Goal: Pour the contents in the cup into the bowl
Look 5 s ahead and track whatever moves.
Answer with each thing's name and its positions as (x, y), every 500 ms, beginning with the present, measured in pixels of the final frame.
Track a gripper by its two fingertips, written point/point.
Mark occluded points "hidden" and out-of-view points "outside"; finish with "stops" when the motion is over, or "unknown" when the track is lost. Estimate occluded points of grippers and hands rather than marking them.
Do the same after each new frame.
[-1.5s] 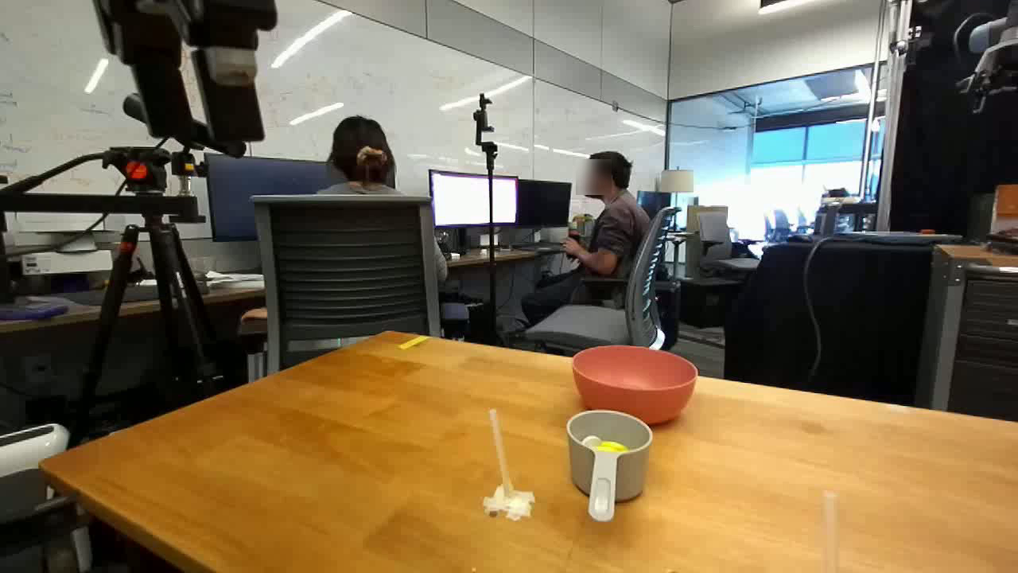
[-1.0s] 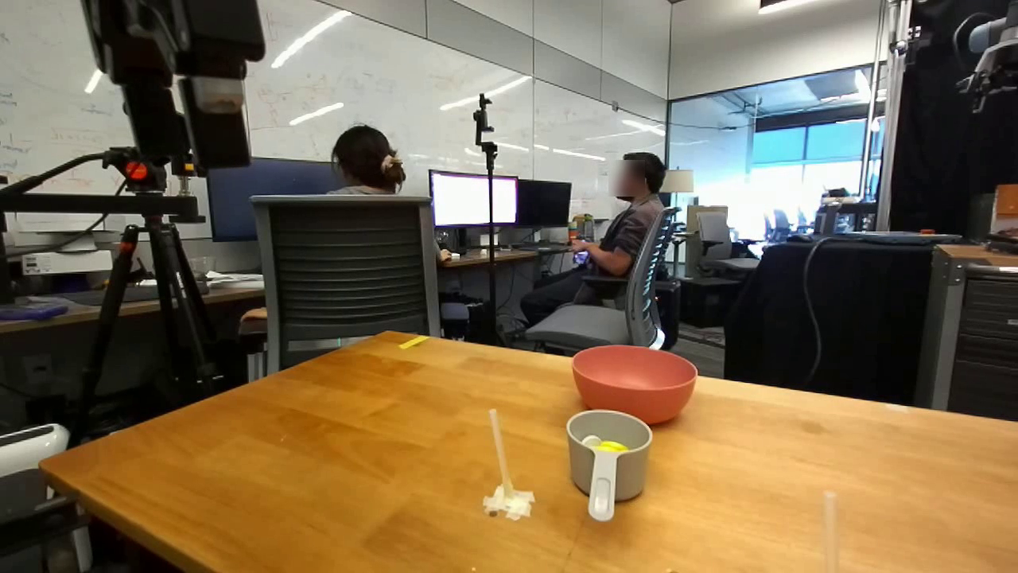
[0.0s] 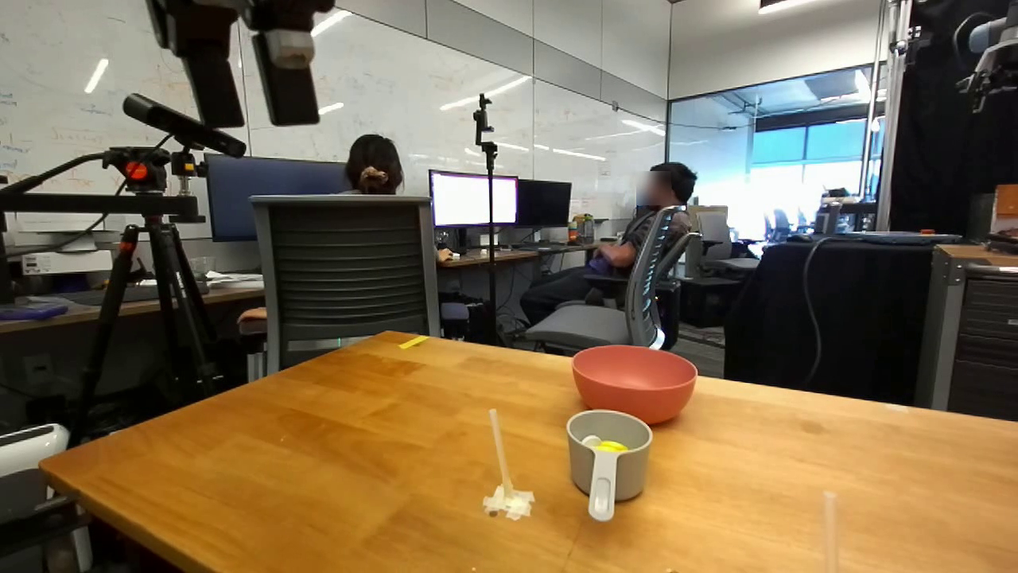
gripper: (297, 124)/(228, 129) (403, 99)/(316, 113) (561, 50)/(448, 72) (608, 108)/(495, 98) (680, 150)/(561, 133) (720, 188)/(592, 177) (696, 245)/(579, 243) (624, 332)/(511, 322) (618, 360)/(503, 349) (634, 361)/(520, 354) (674, 382)/(557, 373)

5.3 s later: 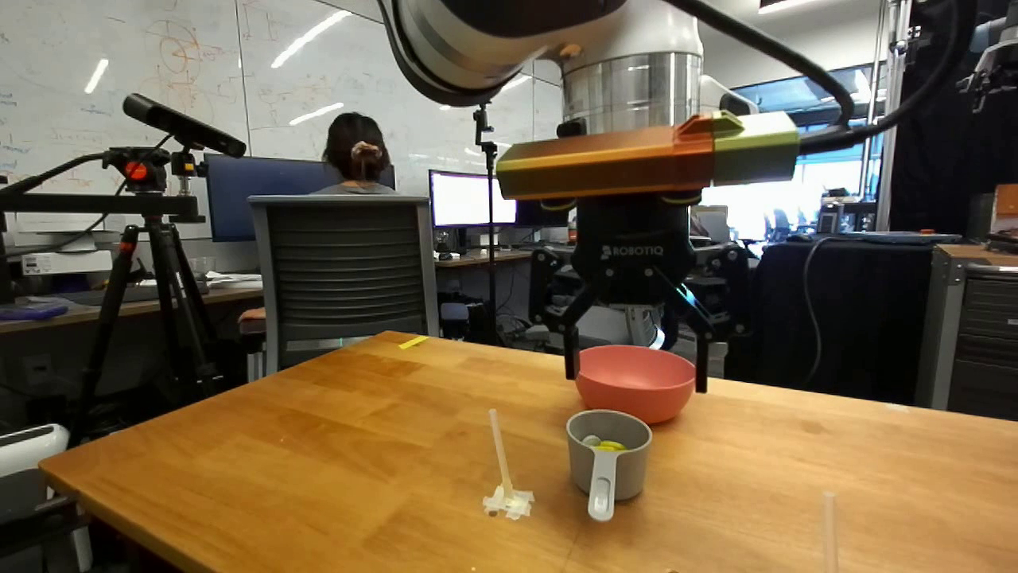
grey measuring cup: (609, 458) (609, 458) (609, 458) (609, 458) (609, 458) (608, 458) (609, 458) (619, 457) (646, 449) (691, 407) (721, 339)
gripper: (696, 388)/(578, 378) (692, 416)/(580, 403) (685, 436)/(578, 419) (665, 464)/(563, 444) (653, 481)/(554, 459) (627, 485)/(567, 471) (608, 484)/(585, 479) (613, 483)/(590, 477) (638, 476)/(614, 470) (680, 429)/(655, 423) (708, 356)/(684, 352)

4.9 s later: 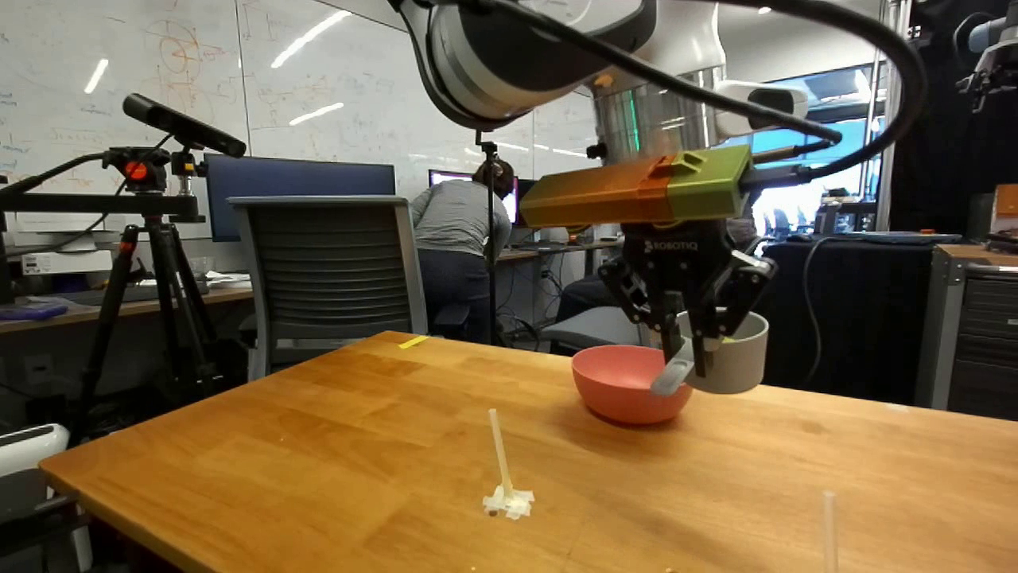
grey measuring cup: (719, 353) (725, 298) (717, 306) (707, 319) (699, 324) (693, 328) (697, 329) (699, 333) (698, 338) (697, 343) (703, 326)
gripper: (702, 373)/(678, 368) (710, 314)/(688, 312) (704, 295)/(684, 295) (695, 330)/(676, 331) (687, 335)/(669, 337) (677, 339)/(661, 343) (683, 339)/(667, 345) (694, 339)/(679, 347) (690, 343)/(675, 352) (682, 359)/(669, 368) (691, 343)/(679, 353)

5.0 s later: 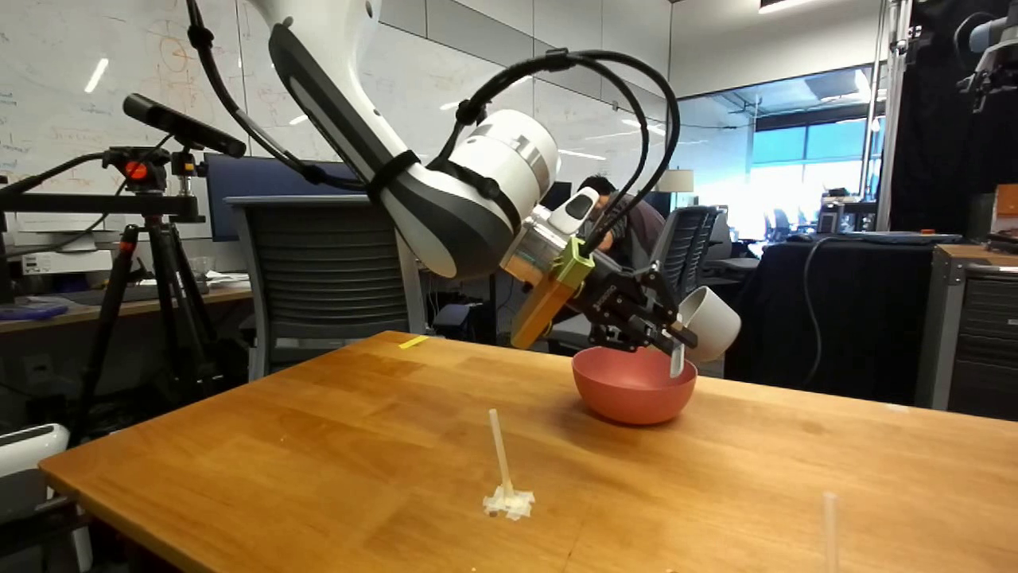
grey measuring cup: (703, 326) (705, 314) (688, 320) (671, 327) (654, 334) (666, 332) (680, 316) (689, 303) (694, 297) (697, 290) (697, 282)
gripper: (691, 343)/(679, 353) (696, 332)/(685, 343) (703, 315)/(692, 327) (705, 306)/(696, 320) (649, 354)/(642, 367) (649, 357)/(644, 370) (676, 336)/(670, 348) (682, 319)/(676, 332) (689, 311)/(684, 326) (689, 300)/(685, 316) (693, 282)/(692, 299)

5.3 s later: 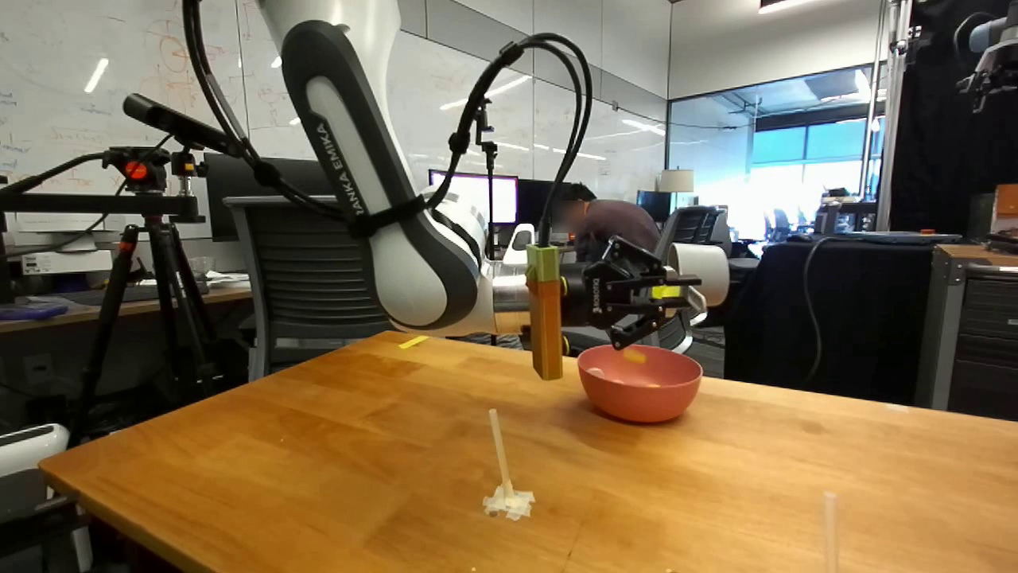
grey measuring cup: (697, 277) (695, 270) (697, 266) (698, 263) (697, 259) (696, 254) (693, 249) (697, 243) (733, 224) (736, 264) (739, 303)
small yellow and white pieces: (639, 336) (635, 385) (635, 387) (639, 376) (635, 387) stops
gripper: (694, 281)/(693, 298) (694, 272)/(694, 290) (695, 264)/(697, 282) (695, 260)/(698, 278) (693, 253)/(697, 271) (693, 244)/(698, 262) (689, 238)/(695, 255) (688, 237)/(694, 254) (731, 214)/(734, 233) (811, 194)/(801, 219) (859, 275)/(829, 297)

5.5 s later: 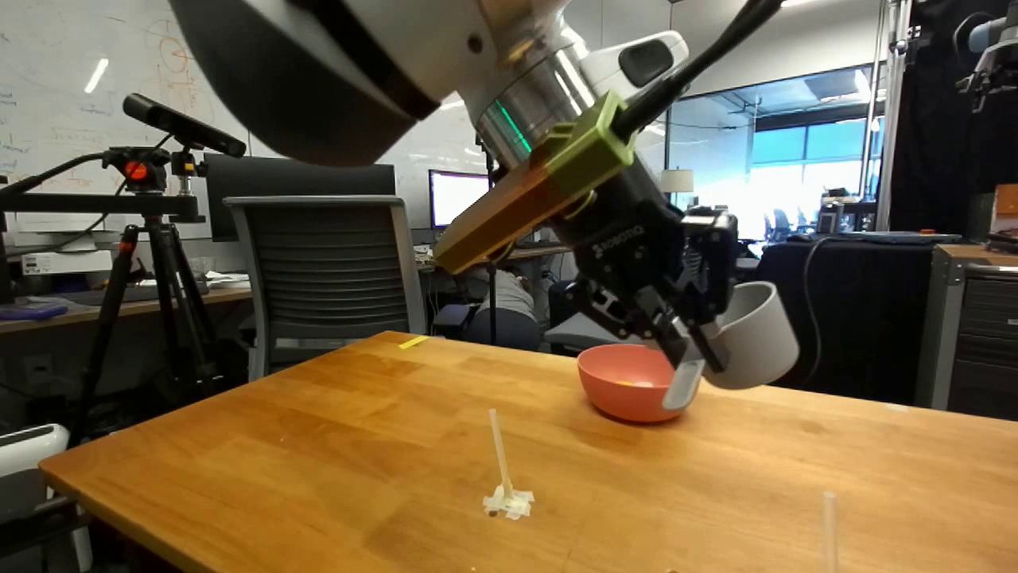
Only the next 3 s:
grey measuring cup: (741, 339) (632, 400) (537, 452) stops
gripper: (716, 365)/(689, 370) (545, 451)/(526, 444) (515, 446)/(483, 420) (583, 370)/(517, 320) (624, 295)/(545, 266) (541, 237)/(464, 221) (471, 224)/(400, 207)

